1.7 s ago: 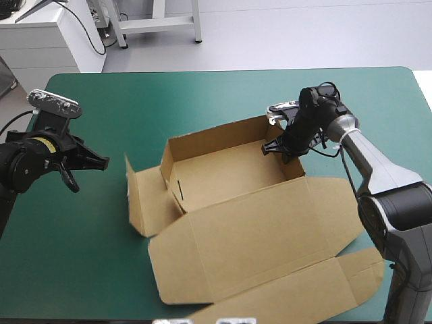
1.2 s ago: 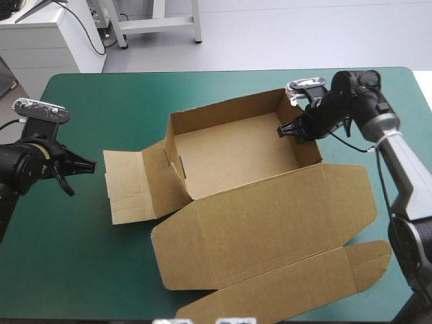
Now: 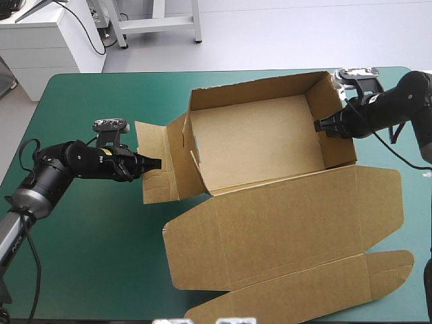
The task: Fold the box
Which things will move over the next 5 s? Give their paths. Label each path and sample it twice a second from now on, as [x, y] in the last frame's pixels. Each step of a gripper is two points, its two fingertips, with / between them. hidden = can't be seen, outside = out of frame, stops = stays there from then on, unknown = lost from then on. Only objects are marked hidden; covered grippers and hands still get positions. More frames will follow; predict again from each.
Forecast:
brown cardboard box: [279, 199] [279, 199] [277, 199] [272, 199] [260, 199] [260, 198] [266, 195] [272, 191] [272, 189] [264, 189] [262, 190]
left gripper: [136, 158]/[142, 159] [117, 158]/[122, 159] [75, 158]/[79, 159] [82, 159]/[86, 160] [126, 154]/[128, 158] [155, 146]/[156, 151] [171, 140]/[172, 144] [183, 134]/[184, 139] [190, 123]/[190, 127] [188, 122]/[188, 127] [190, 132]/[190, 138]
right gripper: [329, 135]/[336, 133] [332, 135]/[339, 133] [333, 135]/[340, 133] [330, 135]/[337, 133] [322, 134]/[329, 133] [319, 133]/[327, 132] [324, 132]/[331, 130] [330, 129]/[337, 129] [327, 129]/[334, 128] [320, 128]/[327, 127] [316, 128]/[322, 126]

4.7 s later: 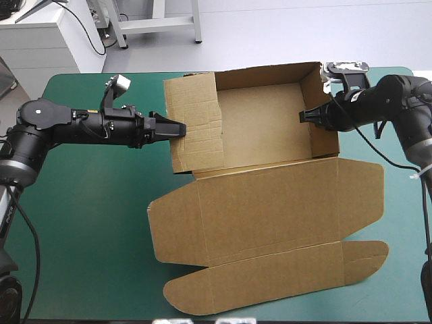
brown cardboard box: [261, 188] [263, 192] [262, 194] [250, 192] [243, 198] [242, 209] [242, 221] [240, 227] stops
left gripper: [185, 128]/[185, 133] [195, 137]/[195, 143] [197, 142]/[197, 147] [187, 139]/[190, 142] [180, 144]/[185, 145] [178, 155]/[183, 156] [175, 166]/[181, 167] [173, 175]/[182, 176] [169, 174]/[189, 177] [162, 147]/[186, 151] [115, 144]/[139, 147]
right gripper: [318, 127]/[325, 126] [314, 129]/[320, 127] [310, 130]/[316, 128] [303, 130]/[309, 129] [296, 137]/[303, 136] [292, 148]/[299, 147] [288, 159]/[295, 158] [283, 168]/[293, 166] [273, 167]/[300, 162] [272, 147]/[306, 143] [280, 139]/[315, 135]

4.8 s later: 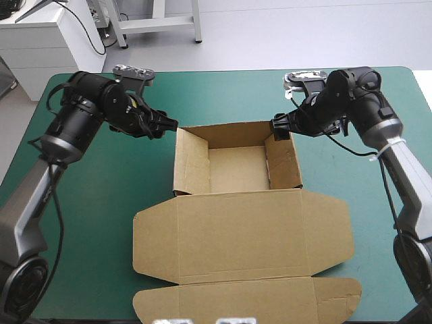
brown cardboard box: [242, 230] [242, 230] [242, 230] [242, 230] [268, 211] [326, 185] [372, 175] [381, 180] stops
left gripper: [134, 134]/[158, 137] [83, 160]/[106, 163] [84, 216]/[104, 221] [88, 246]/[107, 252] [86, 247]/[105, 253] [86, 247]/[105, 253] [87, 248]/[105, 254] [88, 248]/[106, 254] [87, 249]/[106, 255] [83, 250]/[103, 256] [78, 251]/[100, 256]
right gripper: [278, 140]/[313, 136] [283, 139]/[318, 134] [277, 151]/[310, 147] [280, 160]/[297, 157] [311, 140]/[318, 138] [380, 125]/[383, 125] [431, 130]/[431, 132] [431, 139]/[431, 144] [426, 137]/[429, 146] [397, 120]/[412, 127] [368, 103]/[395, 108]

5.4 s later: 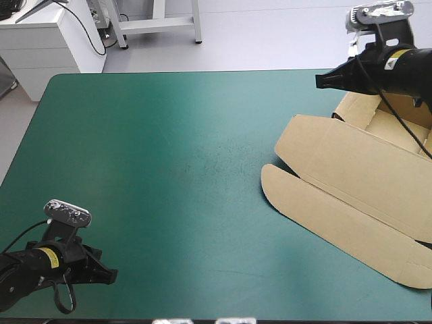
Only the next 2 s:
left gripper: [74, 252]/[98, 257] [72, 252]/[97, 257] [77, 253]/[101, 258] [86, 258]/[110, 263] [91, 262]/[112, 269]
right gripper: [344, 90]/[381, 92] [347, 173]/[383, 171] [359, 252]/[391, 244] [357, 274]/[391, 267] [356, 274]/[390, 267]

